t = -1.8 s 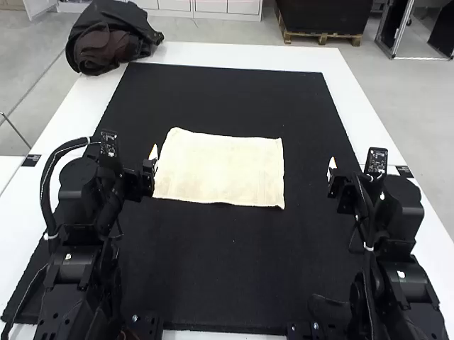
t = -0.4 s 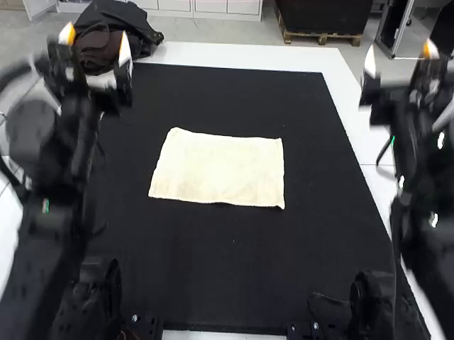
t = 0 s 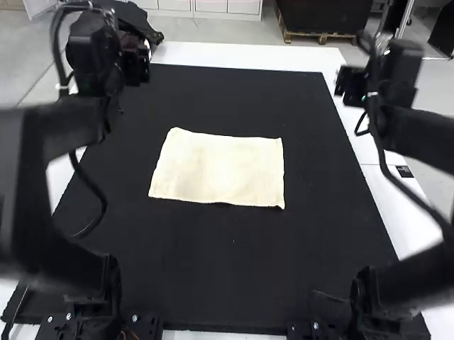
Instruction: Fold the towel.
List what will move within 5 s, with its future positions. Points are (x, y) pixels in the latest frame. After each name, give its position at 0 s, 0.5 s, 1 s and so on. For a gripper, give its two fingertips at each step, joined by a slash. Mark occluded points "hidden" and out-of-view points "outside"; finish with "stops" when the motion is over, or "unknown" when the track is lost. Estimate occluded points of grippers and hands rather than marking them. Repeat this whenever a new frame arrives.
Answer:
robot's left gripper: (111, 43)/(145, 42) (129, 99)/(158, 98) (139, 132)/(165, 133) (142, 134)/(167, 136) (148, 129)/(172, 133) (151, 140)/(174, 143) (165, 142)/(167, 142) (168, 140)/(168, 140) (166, 124)/(166, 124) (160, 129)/(160, 129) (157, 135)/(157, 135)
robot's right gripper: (340, 66)/(374, 65) (307, 133)/(333, 132) (278, 143)/(302, 138) (272, 138)/(294, 133) (271, 145)/(292, 140) (271, 149)/(292, 144) (278, 147)/(281, 146) (280, 145)/(280, 145) (281, 131)/(281, 131) (284, 131)/(284, 131) (286, 146)/(286, 146)

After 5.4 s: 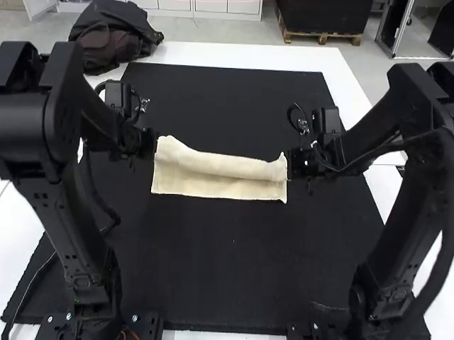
cream towel: (219, 174) (219, 177) (219, 181) (219, 185) (218, 184) (218, 184) (220, 180) (222, 176) (224, 172) (216, 173) (211, 175)
robot's left gripper: (155, 144)/(155, 144) (153, 161)/(153, 161) (145, 176)/(154, 178) (116, 167)/(145, 171) (113, 167)/(142, 169) (113, 168)/(142, 170) (105, 161)/(135, 162) (104, 162)/(134, 162) (105, 166)/(135, 166) stops
robot's right gripper: (288, 159)/(288, 159) (289, 176)/(289, 176) (284, 192)/(293, 188) (278, 190)/(295, 184) (271, 178)/(289, 171) (278, 177)/(278, 177) (293, 172)/(293, 172) (276, 110)/(276, 110) (237, 143)/(237, 143) (211, 150)/(211, 150) (196, 154)/(196, 154)

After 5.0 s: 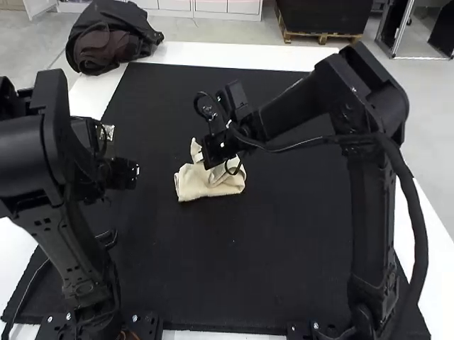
robot's left gripper: (107, 166)/(136, 165) (107, 166)/(136, 165) (107, 166)/(137, 165) (107, 165)/(137, 165) (108, 164)/(137, 163) (108, 163)/(137, 162) (103, 127)/(133, 124) (139, 58)/(171, 58) outside outside (70, 71)/(118, 70)
robot's right gripper: (196, 154)/(196, 154) (186, 162)/(190, 160) (173, 165)/(182, 160) (204, 128)/(204, 128) (210, 165)/(210, 165) (210, 173)/(210, 173) (232, 79)/(232, 79) outside outside (419, 3)/outside (372, 83)/(422, 85)

